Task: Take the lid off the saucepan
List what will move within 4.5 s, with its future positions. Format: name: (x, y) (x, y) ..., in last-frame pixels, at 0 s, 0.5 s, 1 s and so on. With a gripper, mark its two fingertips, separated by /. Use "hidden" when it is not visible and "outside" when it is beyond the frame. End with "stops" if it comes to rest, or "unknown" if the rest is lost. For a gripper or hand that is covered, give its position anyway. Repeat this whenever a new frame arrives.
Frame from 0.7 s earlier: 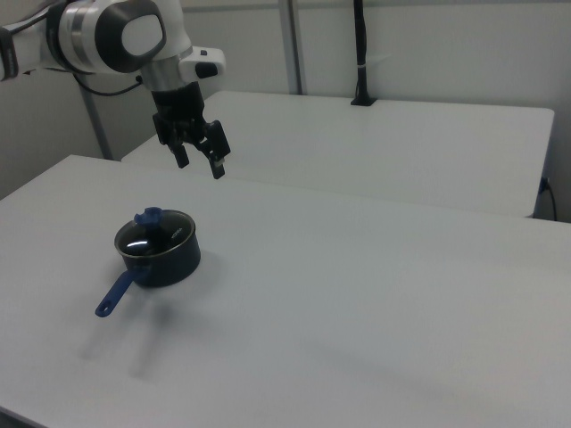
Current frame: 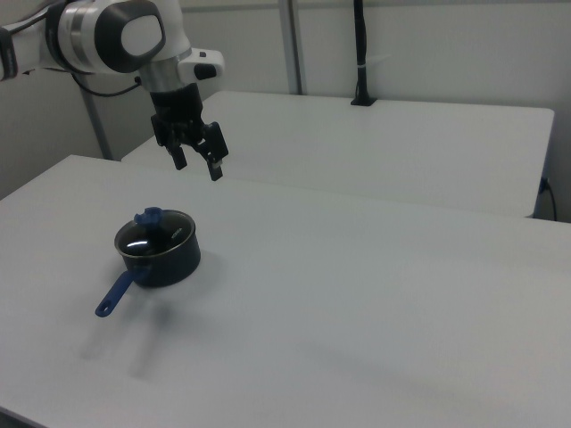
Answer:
glass lid with blue knob: (154, 232) (154, 232) (154, 232) (155, 230) (157, 225) (179, 228) (211, 242) (225, 259) (240, 275) (248, 284)
gripper: (218, 179)/(185, 169) (181, 185)/(150, 175) (161, 211)/(135, 200) (162, 223)/(140, 212) (161, 226)/(145, 219) (175, 215)/(158, 208) (234, 248)/(213, 241) (254, 274)/(234, 267) (265, 259)/(232, 250) (234, 205)/(201, 195)

